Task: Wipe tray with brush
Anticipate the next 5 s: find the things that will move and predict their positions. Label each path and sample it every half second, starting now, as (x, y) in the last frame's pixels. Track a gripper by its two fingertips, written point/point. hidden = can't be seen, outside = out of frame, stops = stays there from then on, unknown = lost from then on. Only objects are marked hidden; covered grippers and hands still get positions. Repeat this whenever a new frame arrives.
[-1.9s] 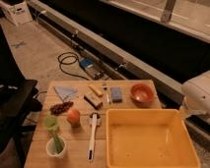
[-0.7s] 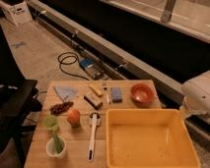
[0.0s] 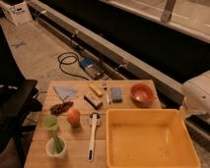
robot's right gripper: (204, 113)/(181, 120) (202, 109)/(179, 116) (184, 91)/(161, 99) (160, 90)/(140, 102) (160, 90)/(140, 102) (150, 92)/(132, 107) (123, 100)/(108, 121) (101, 112)/(92, 136) (97, 116)/(90, 140) (97, 116)/(88, 139) (91, 120)/(83, 141)

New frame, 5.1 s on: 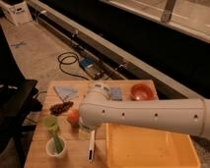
white dish brush with black bristles: (93, 135) (93, 135) (93, 135) (93, 135) (93, 135) (93, 135) (93, 135) (94, 133) (95, 127) (95, 118) (94, 109)
robot's right gripper: (92, 120)/(83, 142) (94, 121)/(84, 141) (95, 123)/(84, 142) (94, 126)/(82, 143) (94, 127)/(82, 144) (98, 129)/(85, 144) (100, 131)/(88, 143) (95, 135)/(93, 138) (96, 131)/(95, 132) (96, 121)/(95, 122) (93, 110)/(92, 111)

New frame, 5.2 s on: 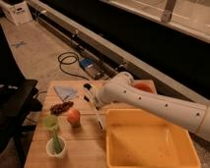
white dish brush with black bristles: (94, 105) (103, 98) (121, 92) (138, 90) (143, 99) (142, 113) (140, 126) (135, 129) (132, 131) (131, 132) (128, 133)
orange plastic tray: (151, 140) (151, 140) (156, 140) (160, 141) (160, 141) (160, 141) (160, 141) (160, 141) (160, 141) (159, 141) (157, 140)
robot's right gripper: (93, 107)/(91, 107) (98, 97)/(97, 97) (118, 92)/(116, 92) (139, 90)/(138, 90) (140, 100)/(139, 100) (138, 119)/(136, 119) (138, 127)/(137, 128) (132, 132)/(131, 133) (133, 133)/(132, 133) (133, 132)/(132, 133) (128, 134)/(127, 135)

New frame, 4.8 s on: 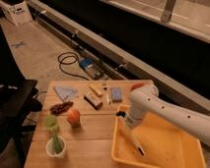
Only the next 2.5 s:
white dish brush with black bristles: (130, 133) (124, 135) (117, 136) (112, 135) (127, 134) (146, 131)
orange plastic tray: (158, 141) (155, 140) (151, 139) (146, 139) stops
robot's right gripper: (129, 133)/(128, 134) (122, 136)/(122, 137) (115, 138)/(114, 139) (109, 138)/(108, 139) (123, 135)/(122, 136) (143, 132)/(142, 133)

